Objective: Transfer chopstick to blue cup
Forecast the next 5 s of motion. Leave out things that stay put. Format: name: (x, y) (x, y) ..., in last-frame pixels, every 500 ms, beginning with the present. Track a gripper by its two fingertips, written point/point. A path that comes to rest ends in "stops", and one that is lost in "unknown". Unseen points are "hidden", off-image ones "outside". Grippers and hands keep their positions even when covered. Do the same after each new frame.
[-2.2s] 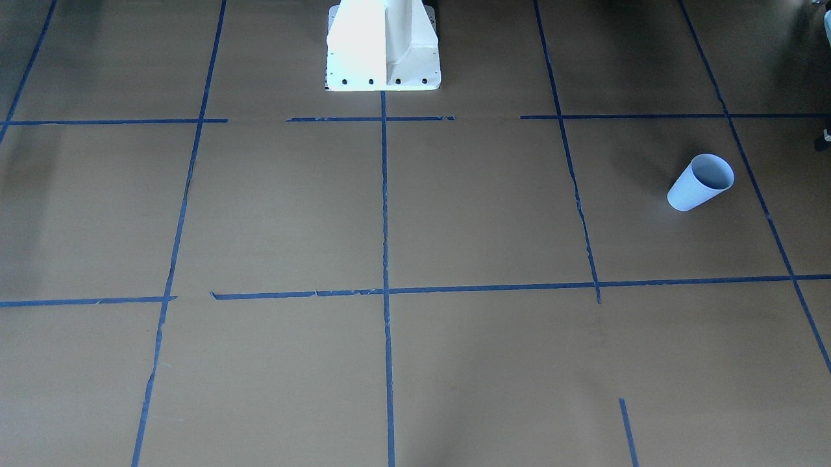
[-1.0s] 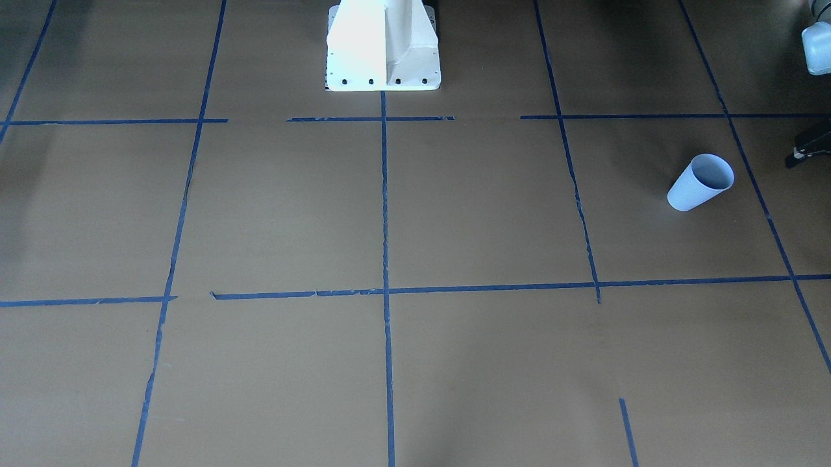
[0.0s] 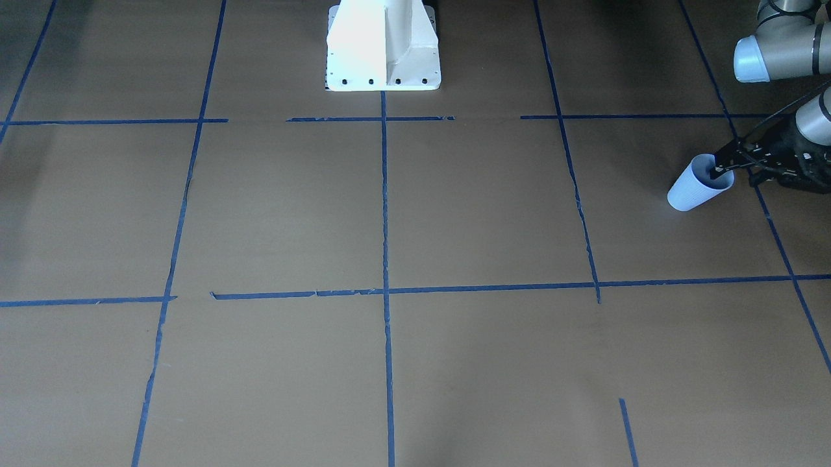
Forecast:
blue cup: (701, 182) (632, 182) (562, 182) (492, 182) (392, 173) (380, 173) stops
robot's left gripper: (750, 183)/(711, 175) (721, 184)/(712, 183) (684, 196)/(682, 196) (510, 182)/(509, 181) (403, 167)/(402, 167) (399, 167)/(397, 167) (404, 167)/(399, 167) (423, 154)/(383, 151) (440, 145)/(392, 140) stops

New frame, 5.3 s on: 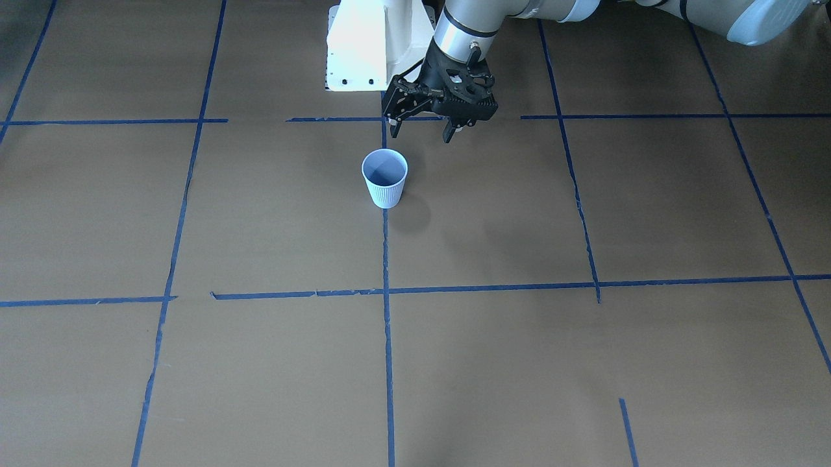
pink chopstick: hidden hidden hidden hidden hidden (29, 153) (219, 153) (347, 152) (365, 152) (366, 162) (366, 172)
robot's left gripper: (443, 140)/(395, 135) (444, 139)/(397, 134) (444, 138)/(396, 133) (444, 138)/(396, 133) (454, 137)/(404, 129) (489, 148)/(435, 141) (496, 152)/(441, 143) (495, 153)/(441, 145) (494, 153)/(440, 144) (508, 158)/(454, 150) (605, 173)/(550, 165)
robot's right gripper: outside outside outside outside outside outside (245, 168)/(241, 171) (350, 154)/(346, 156) (365, 151)/(361, 153) (377, 142)/(349, 151) (289, 147)/(239, 158)

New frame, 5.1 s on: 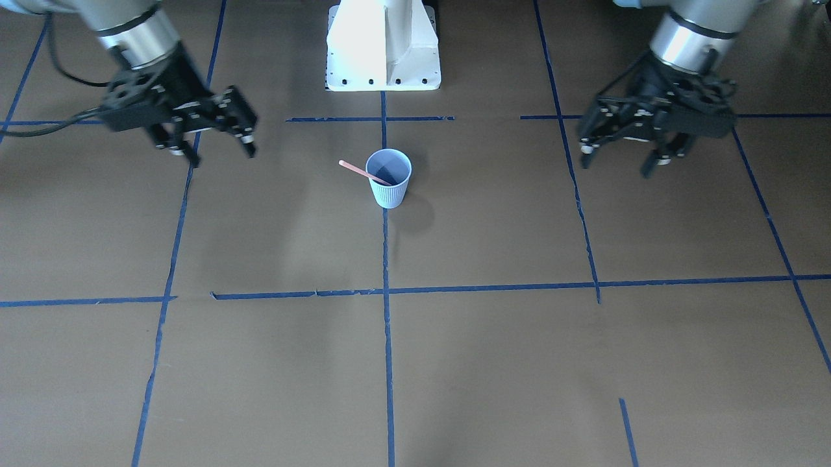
robot's left gripper: (643, 175)/(588, 165) (813, 189)/(752, 173) outside outside outside outside outside outside outside outside outside
robot's right gripper: (249, 155)/(199, 164) (36, 165)/outside outside outside outside outside outside outside outside outside outside

